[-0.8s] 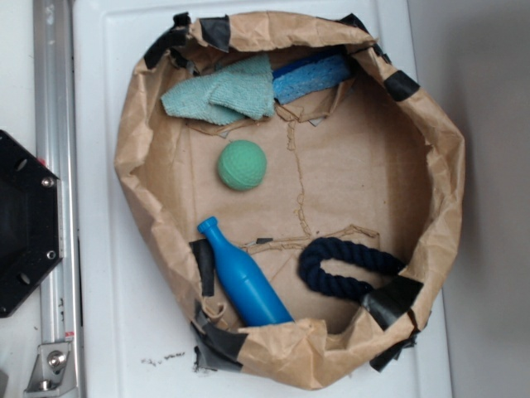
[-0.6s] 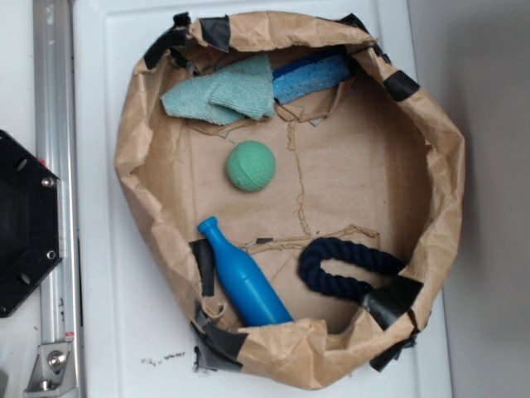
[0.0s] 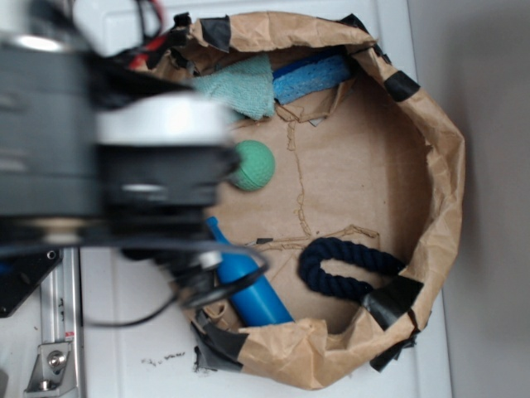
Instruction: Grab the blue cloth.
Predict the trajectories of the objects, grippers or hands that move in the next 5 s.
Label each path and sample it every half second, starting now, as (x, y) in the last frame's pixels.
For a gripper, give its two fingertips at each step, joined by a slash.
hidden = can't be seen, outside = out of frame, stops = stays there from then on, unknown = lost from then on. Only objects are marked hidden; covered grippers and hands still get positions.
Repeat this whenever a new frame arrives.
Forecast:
green ball: (251, 166) (251, 166) (244, 160) (225, 156) (218, 156) (215, 158) (214, 157) (217, 155) (211, 153) (207, 151) (205, 150)
blue plastic bottle: (250, 286) (250, 286) (250, 286) (250, 286) (250, 286) (250, 286) (251, 285) (252, 283) (266, 274) (275, 270) (277, 270)
brown paper bag: (290, 199) (290, 199) (289, 197) (292, 191) (294, 190) (297, 189) stops
light blue cloth: (224, 92) hidden hidden (220, 80) (220, 80) (220, 80) (221, 80) (223, 80) (221, 82) hidden hidden
black robot gripper: (170, 236)/(170, 137) (266, 193)/(266, 102) (265, 168)/(269, 84) (226, 146)/(233, 66) (223, 134)/(227, 58) (231, 125)/(231, 53) (239, 118)/(236, 50) (245, 113)/(241, 50) (232, 106)/(231, 58) (224, 98)/(224, 68) (222, 92)/(222, 75)

